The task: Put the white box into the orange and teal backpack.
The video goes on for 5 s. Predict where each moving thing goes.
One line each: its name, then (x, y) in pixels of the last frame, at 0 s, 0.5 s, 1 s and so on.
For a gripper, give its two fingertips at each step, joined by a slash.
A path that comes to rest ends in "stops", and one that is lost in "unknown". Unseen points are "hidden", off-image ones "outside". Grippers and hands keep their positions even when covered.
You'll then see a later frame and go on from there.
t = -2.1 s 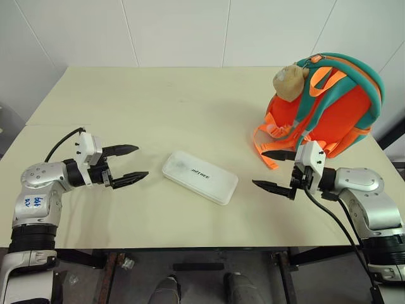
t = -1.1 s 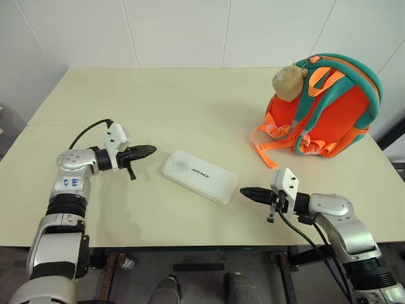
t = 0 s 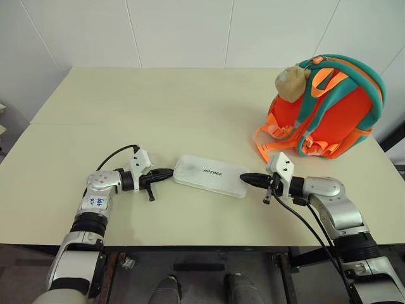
left gripper: (174, 170)/(174, 172) (175, 170)/(175, 172) (176, 167)/(176, 169) (177, 171)/(177, 172) (174, 173)/(175, 177) (168, 169)/(174, 176) (175, 173)/(181, 173) (187, 175)/(194, 173) (194, 174)/(202, 171) (197, 179)/(204, 177) (195, 179)/(200, 177)
right gripper: (240, 175)/(240, 177) (248, 179)/(248, 181) (253, 183)/(253, 185) (250, 179)/(250, 181) (253, 172)/(252, 176) (263, 164)/(257, 178) (260, 168)/(252, 186) (251, 174)/(245, 193) (248, 180)/(242, 201) (254, 186)/(250, 209) (265, 184)/(259, 206)

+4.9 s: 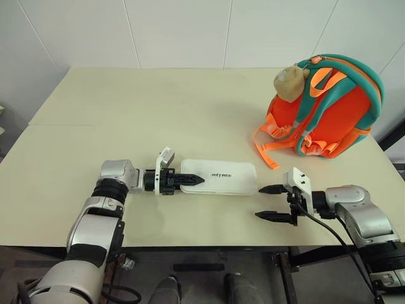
white box: (218, 177) (194, 155) (182, 152) (174, 153) (160, 149) (141, 143) (146, 134) (166, 140) (216, 136) (243, 139) hidden
orange and teal backpack: (327, 107) (327, 107) (326, 106) (316, 104) (291, 117) (258, 148) (255, 149) stops
tan plush zipper charm: (290, 83) (290, 83) (288, 82) (276, 81) (249, 102) (219, 146) (221, 149) (218, 149) (215, 149) (213, 147) (211, 150)
left gripper: (199, 182)/(205, 181) (176, 166)/(181, 163) (166, 164)/(170, 162) (159, 165)/(163, 164) (147, 163)/(151, 161) (131, 159)/(134, 156) (130, 154)/(134, 153) (145, 150)/(150, 158) (195, 139)/(199, 150) (220, 135)/(221, 146) (197, 134)/(203, 161)
right gripper: (258, 191)/(254, 214) (294, 155)/(280, 173) (295, 131)/(279, 135) (271, 116)/(263, 114) (249, 130)/(246, 133) (241, 182)/(239, 187) (244, 184)/(246, 189) (238, 184)/(239, 189) (236, 182)/(237, 187) (233, 182)/(234, 187) (232, 184)/(233, 188)

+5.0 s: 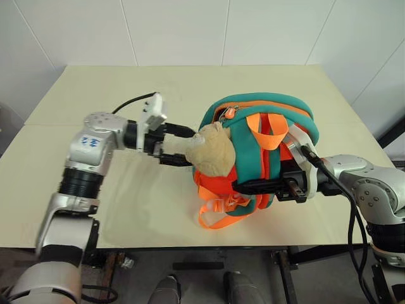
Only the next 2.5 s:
tan plush zipper charm: (211, 150) (211, 149) (211, 148) (191, 139) (165, 150) (181, 174)
left gripper: (197, 134)/(203, 161) (197, 141)/(196, 179) (215, 132)/(218, 165) (189, 130)/(192, 145) (163, 142)/(166, 154) (182, 167)/(184, 177)

